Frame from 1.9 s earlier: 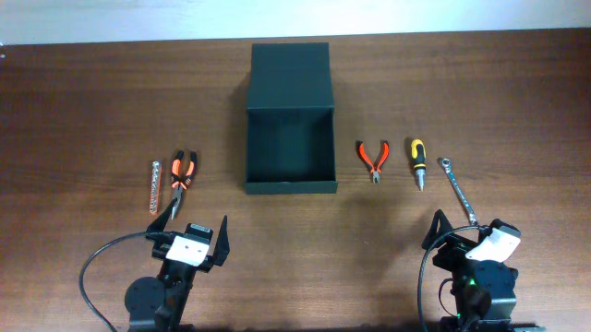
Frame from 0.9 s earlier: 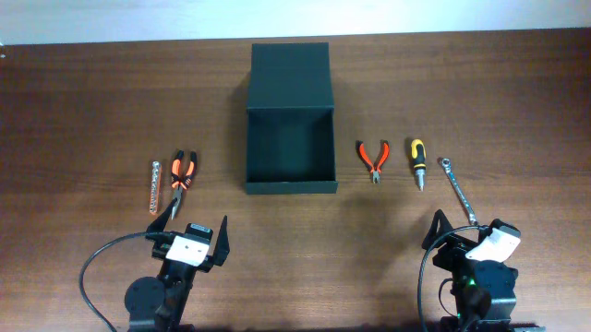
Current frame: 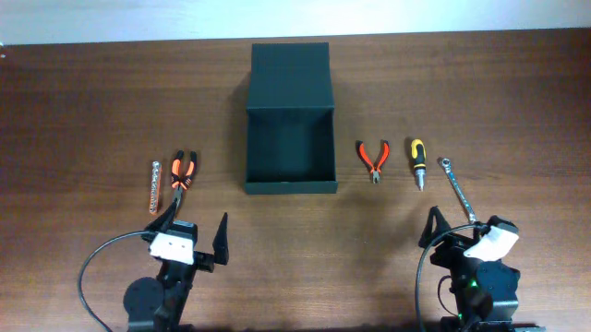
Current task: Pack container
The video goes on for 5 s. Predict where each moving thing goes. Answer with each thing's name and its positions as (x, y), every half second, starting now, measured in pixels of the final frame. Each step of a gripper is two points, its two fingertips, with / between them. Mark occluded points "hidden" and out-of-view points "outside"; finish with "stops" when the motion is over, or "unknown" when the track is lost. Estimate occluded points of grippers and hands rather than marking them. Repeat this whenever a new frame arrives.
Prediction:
robot's left gripper: (175, 205)/(224, 215) (153, 181)/(205, 182) (151, 127)/(202, 130) (147, 127)/(199, 131) (128, 130)/(182, 132) stops
robot's right gripper: (434, 210)/(474, 222) (426, 197)/(471, 207) (432, 135)/(484, 140) (446, 155)/(480, 154) (445, 183)/(474, 176) (450, 198)/(473, 192) (450, 197)/(473, 194) (447, 194)/(469, 192) (450, 176)/(476, 174) (447, 199)/(476, 197) (450, 206)/(474, 202)

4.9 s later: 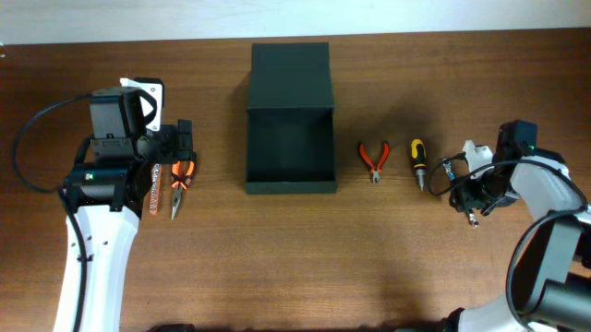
silver wrench: (460, 192) (460, 192) (460, 192) (460, 192) (460, 192) (458, 191) (456, 191) (432, 180) (373, 153) (314, 125) (296, 128)
robot's right gripper: (452, 202)/(476, 199) (449, 210)/(470, 206) (458, 211)/(470, 208) (458, 206)/(472, 203) (460, 210)/(469, 208) (464, 208)/(466, 208) (465, 207)/(466, 207) (449, 200)/(449, 200) (421, 158)/(422, 158) (317, 133)/(317, 132) (305, 137)/(305, 136)

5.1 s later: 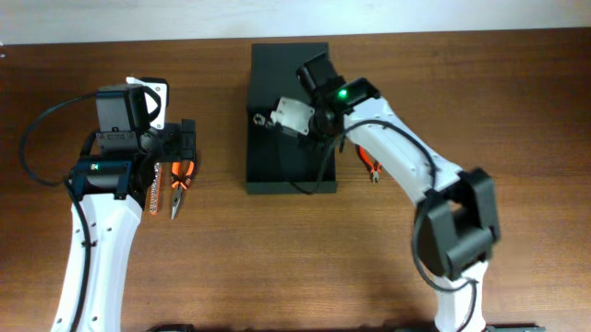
yellow and black screwdriver: hidden (418, 164) (418, 164) (418, 164) (418, 164) (418, 164) (418, 164) (418, 164) (418, 164) (386, 145) (354, 126)
robot's left gripper: (133, 128)/(185, 130) (133, 128)/(185, 130) (133, 128)/(185, 130) (133, 128)/(185, 130) (133, 128)/(185, 130) (134, 134)/(186, 136) (140, 138)/(190, 140) (144, 139)/(194, 141) stops
robot's right gripper: (307, 143)/(307, 143) (315, 144)/(315, 143) (310, 131)/(310, 130) (308, 143)/(310, 120) (347, 103)/(379, 78) (436, 126)/(465, 132) (409, 158)/(435, 160) (407, 159)/(429, 160) (413, 163)/(426, 163) (418, 172)/(425, 172) (388, 105)/(395, 103)

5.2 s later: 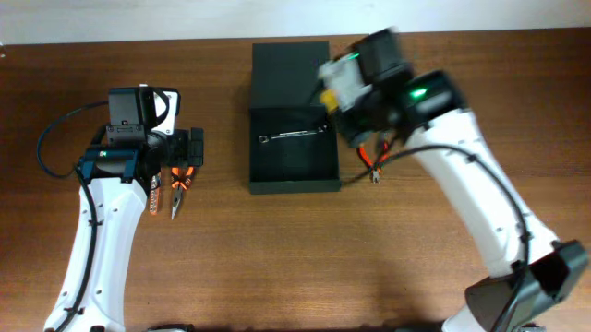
yellow and black screwdriver: (341, 118) (294, 147) stops
robot's right gripper: (341, 121)/(346, 117) (293, 155)/(293, 150) (294, 150)/(294, 146) (306, 163)/(305, 135) (291, 122)/(315, 83) (383, 108)/(427, 102) (371, 158)/(398, 161) (366, 163)/(389, 167) (360, 172)/(383, 175) (363, 168)/(380, 170) (368, 170)/(380, 172)

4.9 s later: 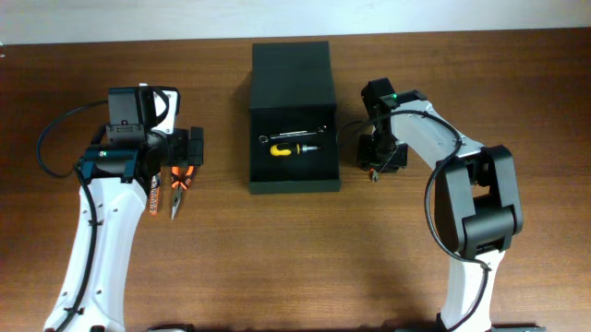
small red-handled cutting pliers: (374, 160) (374, 160) (375, 160) (378, 153) (380, 134) (349, 103) (303, 116) (302, 138) (301, 160) (294, 160) (291, 163)
robot's right gripper: (368, 170)/(380, 172) (372, 171)/(378, 172) (373, 172)/(377, 172) (377, 169)/(380, 169) (379, 146)/(381, 146) (358, 103)/(360, 102) (294, 128)/(295, 126) (308, 158)/(308, 156) (312, 163)/(312, 162) (301, 163)/(300, 161) (301, 165)/(300, 163)

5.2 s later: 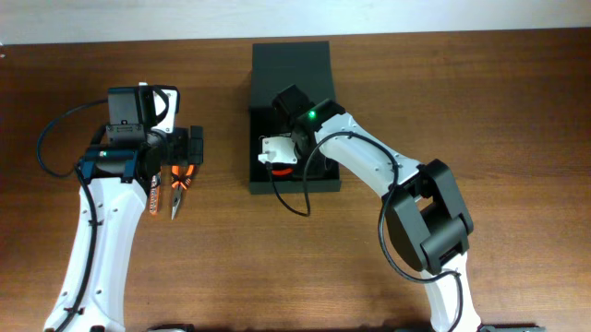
robot's left gripper: (146, 138)/(196, 141) (147, 138)/(196, 141) (123, 135)/(177, 134) (153, 172)/(195, 166) (178, 169)/(217, 172) (169, 170)/(204, 170) (167, 184)/(201, 183) (162, 191)/(196, 188) (165, 188)/(197, 190) (171, 181)/(202, 182) (174, 179)/(199, 182)
robot's right gripper: (301, 168)/(301, 166) (300, 158)/(306, 135) (343, 96)/(374, 77) (439, 77)/(478, 88) (443, 73)/(487, 87) stops

